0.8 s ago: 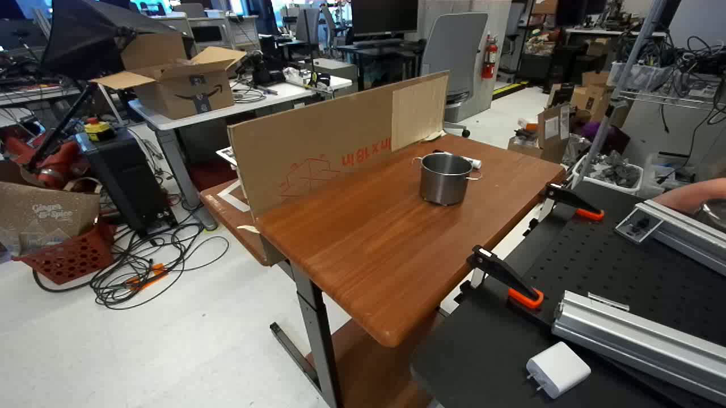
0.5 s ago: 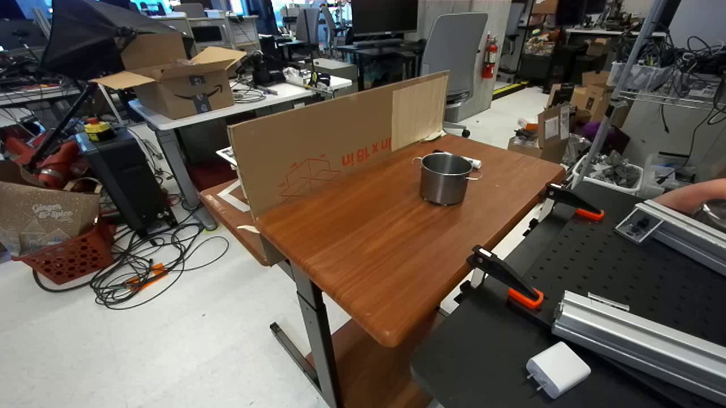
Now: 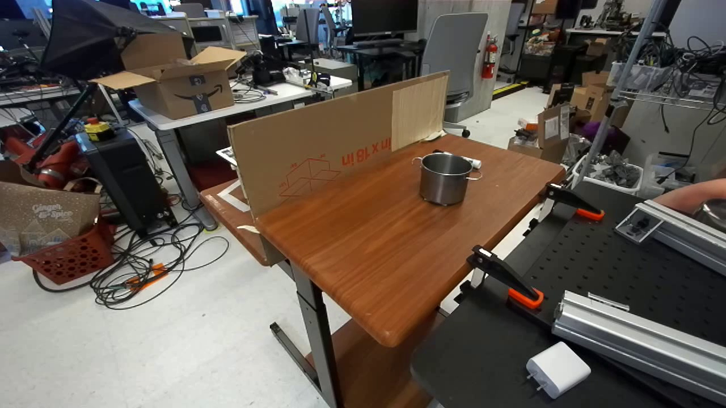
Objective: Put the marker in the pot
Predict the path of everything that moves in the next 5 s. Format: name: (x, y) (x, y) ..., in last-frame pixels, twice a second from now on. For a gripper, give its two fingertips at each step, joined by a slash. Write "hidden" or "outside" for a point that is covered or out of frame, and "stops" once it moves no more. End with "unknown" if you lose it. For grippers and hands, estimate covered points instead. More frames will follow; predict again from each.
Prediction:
gripper: (587, 5)/(570, 15) (547, 19)/(530, 26) (512, 48)/(494, 52) (484, 84)/(462, 86) (470, 116)/(449, 119) (465, 137)/(444, 140) (461, 149)/(439, 152) (461, 153)/(437, 158) (458, 156)/(443, 160) (451, 155)/(446, 157) (451, 149)/(445, 150)

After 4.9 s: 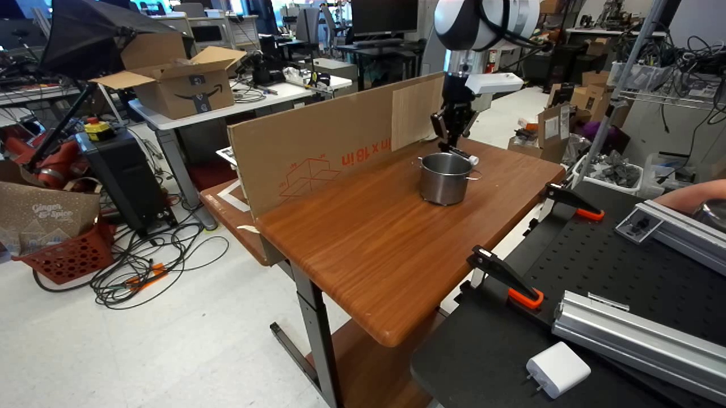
black and white marker: (458, 153) (457, 129) (446, 122) (434, 117) (425, 115) (438, 134) (442, 144) (443, 152) (440, 162) stops
gripper: (451, 152)/(446, 153) (450, 127)/(445, 128) (446, 106)/(440, 107) (419, 93)/(412, 93) (416, 102)/(410, 102) (429, 124)/(423, 125) (432, 133)/(426, 134) (433, 142)/(427, 143) (435, 148)/(428, 150) (445, 144)/(422, 150) (445, 140)/(418, 147)

